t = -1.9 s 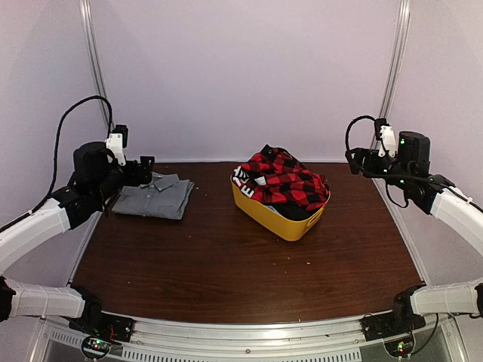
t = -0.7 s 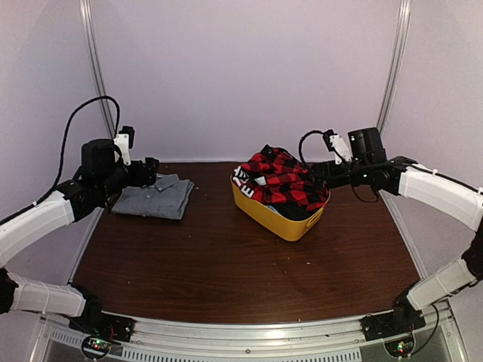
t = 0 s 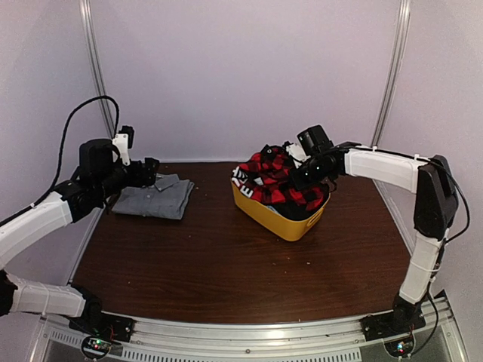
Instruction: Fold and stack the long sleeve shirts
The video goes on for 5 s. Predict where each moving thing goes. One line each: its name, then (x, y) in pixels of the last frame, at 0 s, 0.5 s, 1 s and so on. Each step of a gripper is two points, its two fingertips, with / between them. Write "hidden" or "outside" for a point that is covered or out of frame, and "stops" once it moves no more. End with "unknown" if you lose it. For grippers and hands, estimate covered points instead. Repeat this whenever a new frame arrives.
red and black plaid shirt: (277, 179) (246, 213) (216, 246) (204, 259) stops
yellow laundry basket: (280, 202) (280, 202) (280, 202) (280, 202) (280, 202) (318, 193) (355, 191) (355, 191) (354, 190) (345, 188) (337, 185)
left gripper: (155, 176)/(158, 161) (150, 173)/(153, 157) (144, 170)/(148, 154) (144, 172)/(148, 155) (146, 173)/(149, 157) (146, 174)/(149, 158) (148, 176)/(151, 159) (149, 176)/(152, 161) stops
right gripper: (288, 186)/(286, 180) (260, 189)/(258, 183) (233, 192)/(230, 185) (242, 191)/(240, 183) (260, 219)/(258, 212) (315, 210)/(312, 201) (325, 197)/(321, 186) (306, 170)/(302, 157) (311, 175)/(305, 165) (305, 181)/(300, 171) (300, 187)/(295, 178)

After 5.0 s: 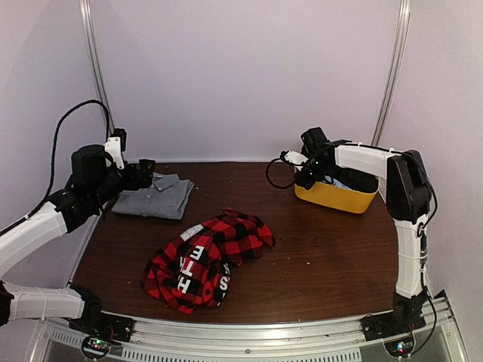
red and black plaid shirt: (204, 259) (204, 259) (204, 259) (204, 259) (204, 259) (206, 257) (218, 243) (236, 212) (242, 208) (241, 210) (240, 205)
yellow laundry basket: (337, 185) (337, 183) (337, 178) (337, 174) (338, 169) stops
left gripper: (152, 178)/(155, 162) (153, 179)/(156, 164) (157, 184)/(161, 168) (161, 188)/(165, 173) (198, 226)/(202, 212) (228, 240)/(231, 231) (243, 193)/(243, 191) (250, 148)/(250, 145) (258, 139)/(258, 136) (259, 137)/(259, 134) (253, 128)/(252, 125)
right gripper: (300, 188)/(295, 179) (309, 185)/(304, 174) (318, 190)/(314, 178) (327, 195)/(324, 182) (323, 199)/(320, 184) (305, 216)/(300, 202) (294, 227)/(283, 215) (311, 199)/(301, 185) (317, 193)/(307, 179) (299, 209)/(290, 197) (269, 226)/(265, 216)

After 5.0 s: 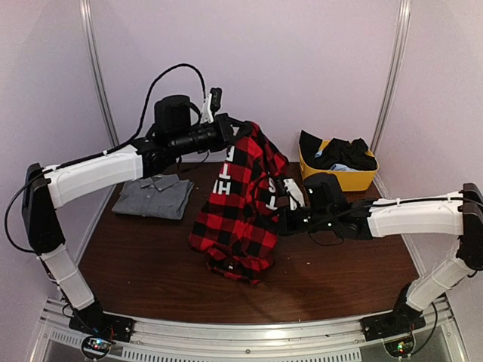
red and black plaid shirt: (240, 205) (235, 213) (231, 220) (233, 220) (233, 219) (233, 219) (234, 217) (264, 214) (275, 212) stops
left gripper: (252, 127)/(251, 124) (236, 149)/(236, 146) (223, 168)/(223, 165) (225, 170)/(225, 167) (221, 166)/(221, 163) (221, 168)/(221, 165) (214, 170)/(214, 167) (229, 190)/(230, 180) (218, 228)/(221, 217) (211, 249)/(215, 239) (214, 251)/(216, 244)
right gripper: (267, 227)/(263, 217) (280, 206)/(275, 194) (289, 199)/(283, 184) (279, 241)/(274, 228) (266, 247)/(263, 237) (259, 246)/(258, 242) (273, 229)/(272, 226) (324, 199)/(324, 196) (345, 189)/(345, 186) (350, 187)/(350, 184) (350, 187)/(350, 184)

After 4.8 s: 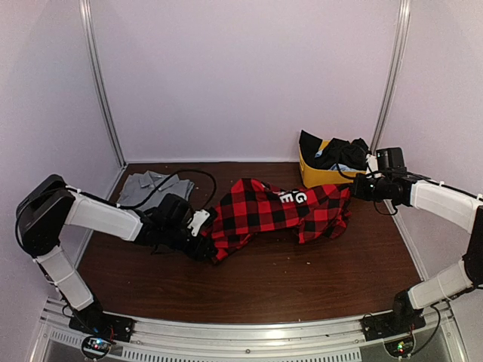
red and black plaid shirt: (278, 215) (280, 212) (288, 203) (295, 214) (296, 229) (293, 233) stops
left gripper: (214, 257)/(217, 249) (213, 237)/(214, 233) (194, 199)/(194, 196) (197, 226)/(201, 218) (216, 259)/(224, 247) (224, 242)/(230, 232) (232, 241)/(236, 233) (235, 251)/(240, 243) (227, 250)/(233, 243) stops
right gripper: (349, 188)/(349, 185) (353, 185)/(353, 182) (367, 164)/(367, 161) (372, 162)/(372, 159) (370, 169)/(370, 166) (368, 172)/(368, 169) (366, 175)/(366, 172) (364, 176)/(364, 173) stops

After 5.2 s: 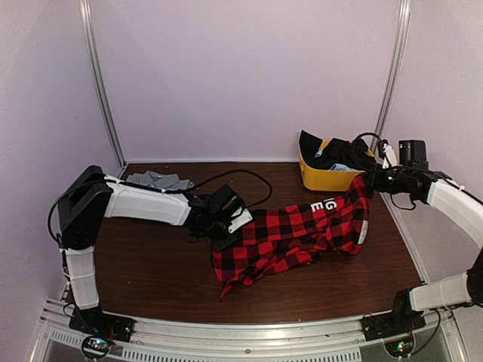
red and black plaid shirt: (291, 235) (292, 235) (292, 234) (291, 234) (289, 233) (289, 233) (289, 234) (289, 234) (288, 232) (285, 228) (283, 209)
left gripper: (229, 250)/(235, 244) (227, 251)/(233, 246) (228, 251)/(232, 247) (227, 249)/(230, 246) (226, 226)/(228, 223) (229, 222)/(232, 217) (234, 227)/(240, 217) (230, 231)/(235, 224) (226, 222)/(228, 218) (225, 203)/(226, 200) (212, 166)/(212, 163)
right gripper: (361, 177)/(361, 174) (360, 178)/(360, 175) (360, 179)/(360, 176) (360, 179)/(360, 176) (361, 178)/(361, 175) (360, 178)/(360, 175) (358, 181)/(358, 178) (357, 183)/(357, 179) (357, 177)/(357, 174) (359, 166)/(359, 163) (364, 140)/(364, 137)

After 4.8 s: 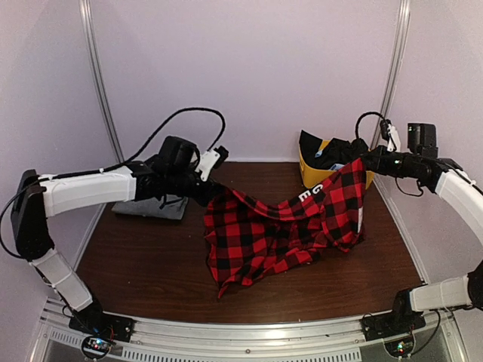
red and black plaid shirt: (284, 225) (280, 173) (275, 137) (268, 140) (266, 169) (263, 228) (261, 245) (261, 247) stops
left gripper: (224, 191)/(225, 188) (186, 114)/(186, 111) (148, 57)/(147, 54) (96, 46)/(94, 42) (70, 54)/(68, 49) (152, 140)/(152, 137) (181, 174)/(181, 171) (183, 176)/(184, 166) (185, 179)/(185, 166) (200, 228)/(201, 217) (205, 257)/(205, 247)
right gripper: (361, 158)/(361, 155) (372, 103)/(372, 99) (389, 58)/(390, 55) (411, 44)/(412, 41) (427, 53)/(429, 48) (363, 136)/(364, 133) (329, 173)/(329, 170) (328, 168)/(325, 160) (331, 179)/(326, 169) (326, 222)/(323, 212) (322, 248)/(321, 240)

